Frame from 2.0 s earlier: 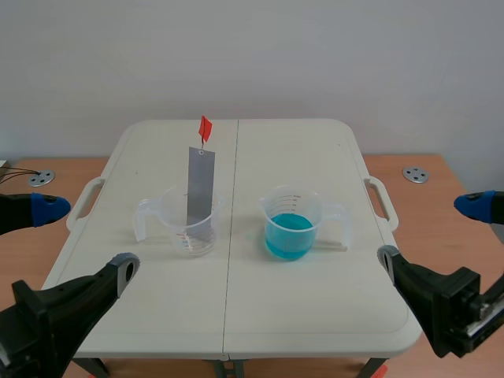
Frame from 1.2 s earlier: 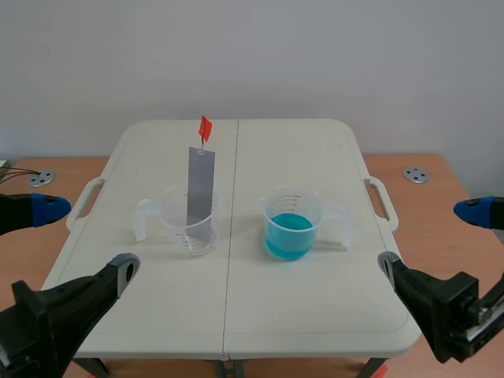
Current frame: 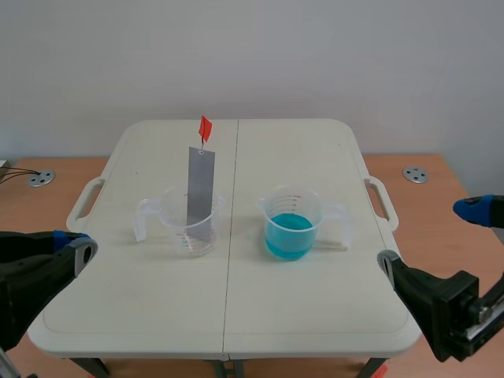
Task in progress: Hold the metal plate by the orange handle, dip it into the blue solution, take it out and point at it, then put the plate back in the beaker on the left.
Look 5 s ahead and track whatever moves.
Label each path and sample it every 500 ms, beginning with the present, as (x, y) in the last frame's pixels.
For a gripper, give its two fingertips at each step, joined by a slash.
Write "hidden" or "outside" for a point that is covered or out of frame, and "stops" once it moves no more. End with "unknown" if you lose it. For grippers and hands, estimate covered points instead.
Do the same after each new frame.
metal plate with orange handle: (201, 189) (201, 189) (201, 189) (201, 189) (201, 189) (201, 189) (201, 189) (200, 189) (192, 190) (184, 183) (174, 160)
robot's left gripper: (87, 246)/(87, 246) outside outside outside outside outside outside stops
robot's right gripper: (396, 254)/(468, 212) (387, 240)/(456, 196) (300, 187)/(364, 148) (241, 155)/(299, 128) (208, 156)/(259, 133) (179, 146)/(230, 124) (176, 140)/(216, 123) (186, 136)/(206, 127) (191, 133)/(193, 133) (178, 130)/(179, 130) (168, 107)/(169, 106)

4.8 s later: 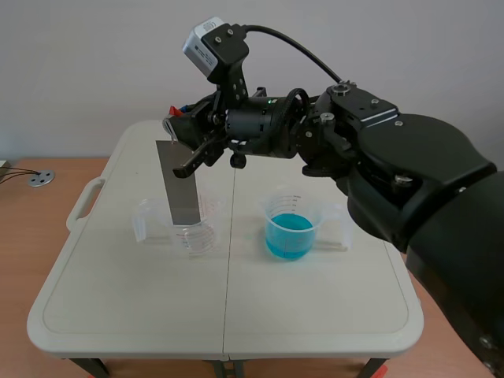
metal plate with orange handle: (179, 176) (167, 136) (178, 101) (226, 107) (273, 109) (300, 107) (305, 107) stops
robot's left gripper: outside outside outside (29, 248)/(29, 248) (82, 215)/(82, 215) (143, 212)/(143, 212) (218, 179)/(218, 179) (246, 173)/(246, 173) (248, 173)/(248, 173) (225, 160)/(225, 160) (98, 201)/(98, 201)
robot's right gripper: (172, 121)/(173, 120) (159, 71)/(161, 70) (171, 20)/(173, 19) (233, 12)/(234, 11) (292, 20)/(293, 19) (320, 17)/(321, 16) (328, 25)/(329, 24) stops

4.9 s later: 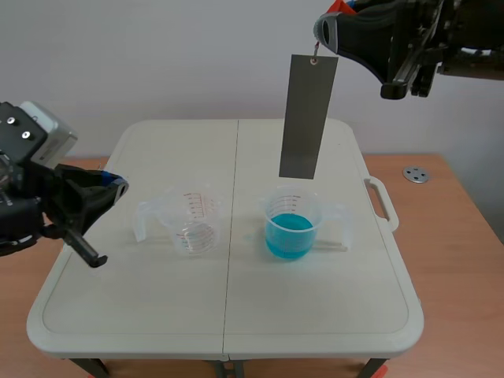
metal plate with orange handle: (307, 107) (309, 119) (312, 130) (312, 144) (304, 165) (295, 185) (298, 198) (293, 201) stops
robot's left gripper: (122, 185)/(122, 185) (23, 317)/(23, 317) outside outside stops
robot's right gripper: (328, 24)/(330, 23) (331, 29)/(332, 28) (327, 54)/(328, 53) (325, 80)/(326, 80) (322, 104)/(323, 103) (307, 137)/(308, 136) (305, 155)/(306, 154) (296, 159)/(297, 158) stops

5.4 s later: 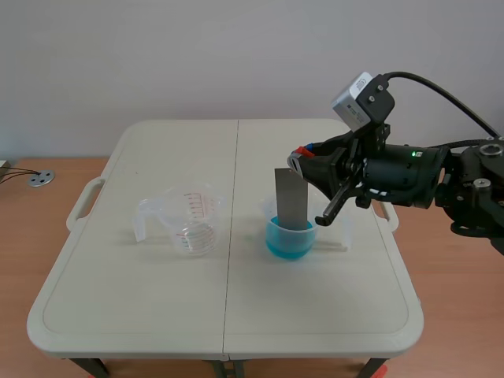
metal plate with orange handle: (292, 201) (292, 201) (295, 189) (297, 178) (298, 164) (294, 143) (290, 128) (285, 113) stops
robot's left gripper: outside outside outside outside outside (19, 226)/(19, 226) (86, 171)/(86, 171) (193, 170)/(193, 170) (215, 159)/(215, 159) (226, 178)/(226, 178) (230, 175)/(230, 175)
robot's right gripper: (296, 160)/(297, 159) (296, 159)/(297, 158) (308, 155)/(309, 154) (310, 139)/(311, 138) (309, 111)/(310, 110) (313, 75)/(314, 74) (310, 57)/(311, 55) (303, 39)/(304, 38) stops

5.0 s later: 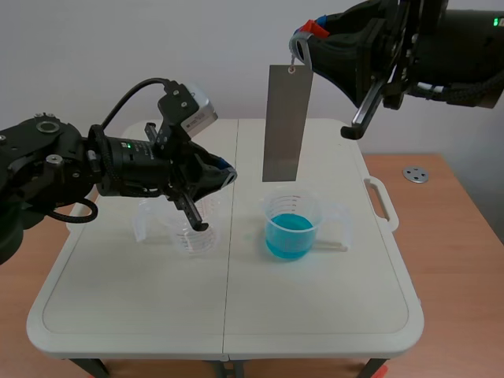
metal plate with orange handle: (287, 115) (287, 115) (289, 116) (289, 109) (288, 79) (268, 71) (228, 77) (188, 82) (166, 101) (155, 129) (154, 142)
robot's left gripper: (230, 175)/(230, 175) (221, 160)/(221, 160) (45, 156)/(45, 156) outside outside outside outside outside outside outside outside
robot's right gripper: (303, 39)/(304, 37) (303, 39)/(304, 38) (303, 40)/(304, 39) (307, 35)/(308, 34) outside outside outside outside (162, 7)/(163, 6) (143, 33)/(145, 32) (155, 70)/(157, 70)

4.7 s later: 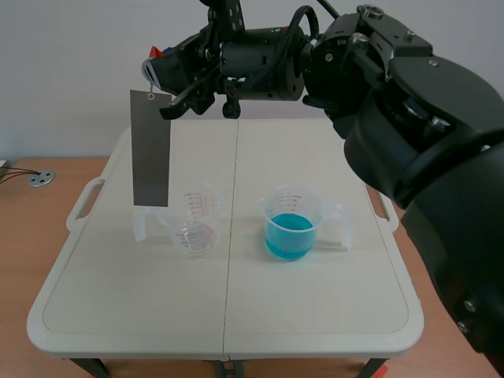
metal plate with orange handle: (150, 140) (157, 143) (163, 146) (172, 166) (180, 185) (190, 190) (193, 196) (197, 196) (201, 196) stops
robot's left gripper: outside outside outside outside outside outside outside outside outside outside outside/(35, 334)
robot's right gripper: (152, 64)/(154, 64) (156, 71)/(157, 70) (157, 77)/(158, 76) (161, 100)/(162, 99) (176, 127)/(177, 127) (189, 132)/(190, 132) (193, 146)/(194, 145) (188, 147)/(203, 142) (170, 151)/(219, 136) (211, 133)/(260, 117) (259, 152)/(305, 126)

